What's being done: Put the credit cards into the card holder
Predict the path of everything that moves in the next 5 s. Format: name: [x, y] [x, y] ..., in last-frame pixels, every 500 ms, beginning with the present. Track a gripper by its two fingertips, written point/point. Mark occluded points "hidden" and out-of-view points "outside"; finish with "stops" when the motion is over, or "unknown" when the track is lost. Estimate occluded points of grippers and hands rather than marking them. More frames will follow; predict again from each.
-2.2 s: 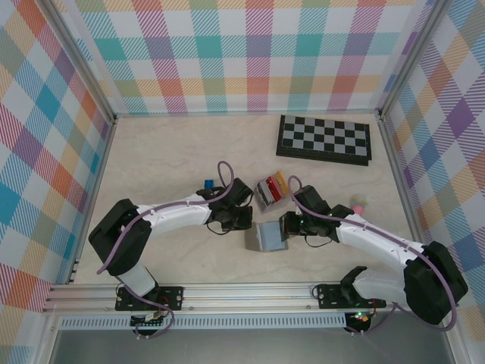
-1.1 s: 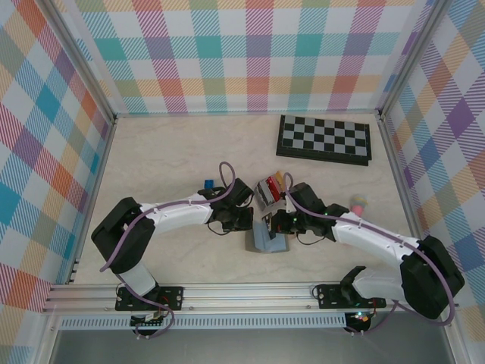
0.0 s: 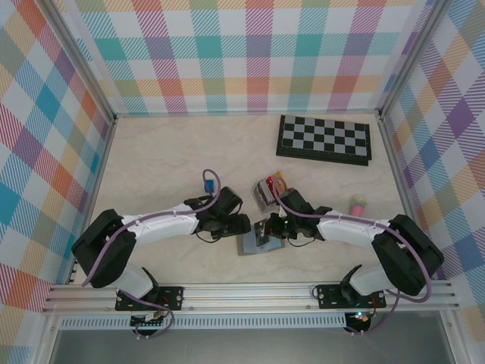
robot's left gripper: [228, 231]/[245, 228] [232, 232]/[247, 229] [242, 234]/[245, 233] [243, 234]/[244, 233] [243, 234]/[244, 233] [243, 234]/[244, 234] [243, 234]/[243, 234] [244, 234]/[244, 234] [243, 233]/[243, 233] [242, 233]/[242, 233] [234, 232]/[239, 231]
robot's right gripper: [265, 231]/[265, 231] [265, 231]/[265, 231] [271, 230]/[271, 231] [272, 234]/[272, 234] [273, 238]/[274, 238] [266, 237]/[267, 237] [261, 238]/[265, 239] [265, 238]/[268, 239] [262, 239]/[264, 239] [275, 239]/[279, 240] [273, 221]/[285, 222]

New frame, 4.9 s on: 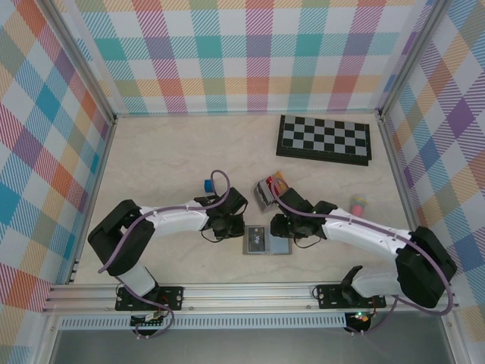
robot's left gripper: [237, 232]/[239, 232] [224, 226]/[238, 224] [230, 207]/[244, 201] [243, 198]/[256, 190] [249, 200]/[259, 193] [248, 203]/[255, 198] [248, 201]/[257, 195] [251, 198]/[261, 191] stops
robot's right gripper: [275, 229]/[284, 230] [288, 194]/[306, 196] [271, 189]/[281, 187] [269, 188]/[279, 186] [269, 187]/[279, 185] [271, 189]/[281, 186] [273, 188]/[282, 185] stops

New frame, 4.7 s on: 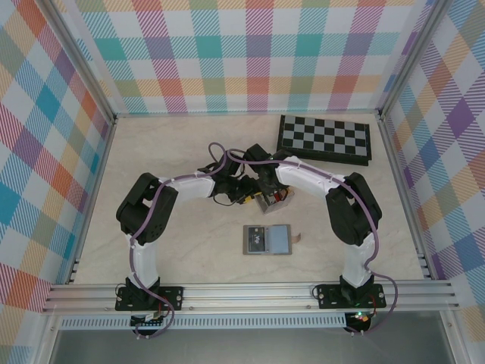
red credit card: [276, 191] [276, 191] [276, 191] [276, 191] [275, 189] [283, 183] [278, 185] [270, 190] [262, 194] [263, 220] [262, 233]
robot's left gripper: [253, 197]/[259, 193] [253, 197]/[259, 193] [253, 197]/[259, 193] [253, 197]/[259, 193] [252, 197]/[259, 193] [244, 198]/[255, 193] [254, 190]/[265, 181] [263, 187]/[266, 184] [259, 192]/[259, 192] [258, 225]/[258, 225] [257, 238]/[257, 238]
robot's right gripper: [274, 187]/[281, 184] [276, 186]/[280, 183] [276, 184]/[279, 183] [278, 183]/[280, 182] [277, 180]/[277, 180] [283, 179]/[283, 179] [279, 185]/[279, 185] [277, 179]/[277, 180] [280, 190]/[285, 193] [281, 226]/[287, 229] [284, 233]/[289, 235]

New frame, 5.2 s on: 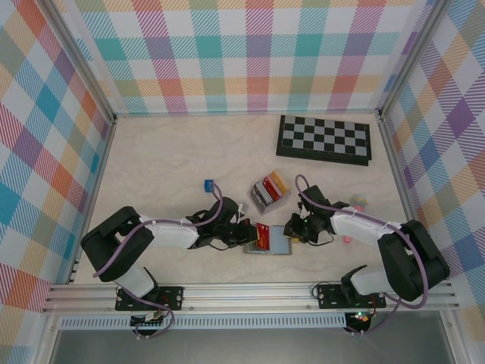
red credit card: [262, 237] [261, 238] [261, 237] [264, 237] [265, 237] [266, 239] [269, 239] [268, 240] [272, 240] [275, 240] [278, 240]
robot's left gripper: [259, 238]/[259, 238] [257, 240]/[257, 240] [258, 239]/[258, 239] [260, 238]/[260, 238] [261, 239]/[261, 239] [262, 241]/[262, 241] [267, 242]/[267, 242] [263, 245]/[263, 245] [266, 245]/[266, 245] [270, 243]/[271, 243] [270, 244]/[273, 244]

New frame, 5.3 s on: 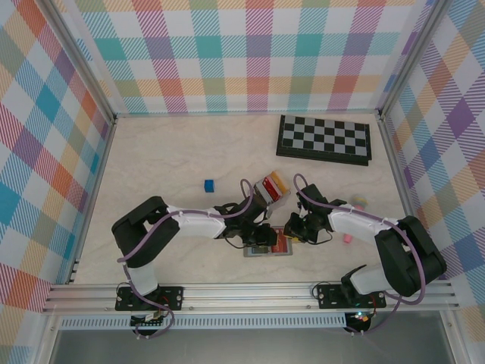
robot's left gripper: [272, 245]/[276, 244] [270, 244]/[280, 244] [246, 218]/[258, 216] [244, 200]/[256, 193] [248, 201]/[258, 195] [254, 195]/[259, 193] [255, 193]/[260, 192] [255, 193]/[260, 192] [255, 193]/[261, 191] [255, 193]/[261, 191] [251, 193]/[262, 190]
robot's right gripper: [286, 235]/[290, 237] [285, 234]/[290, 237] [289, 212]/[300, 216] [286, 200]/[299, 202] [284, 198]/[297, 199] [284, 184]/[298, 184] [281, 178]/[295, 176] [283, 177]/[294, 174] [284, 175]/[288, 174] [285, 174]/[285, 174] [286, 171]/[286, 171]

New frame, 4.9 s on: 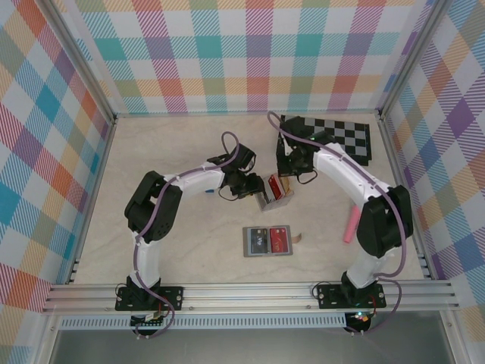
gold credit card: [284, 180] [282, 182] [275, 181] [274, 178] [276, 175] [277, 174] [283, 185] [293, 233] stops
robot's left gripper: [253, 193]/[261, 191] [253, 181]/[266, 174] [268, 179]/[273, 173] [267, 180]/[273, 173] [270, 176]/[273, 172] [273, 172]/[273, 172] [268, 181]/[273, 173] [234, 233]/[249, 228] [235, 240]/[248, 236] stops
robot's right gripper: [286, 171]/[286, 170] [289, 175]/[289, 175] [280, 176]/[280, 177] [286, 174]/[286, 174] [283, 170]/[283, 170] [282, 171]/[284, 174] [285, 178]/[285, 178] [295, 229]/[295, 229] stops

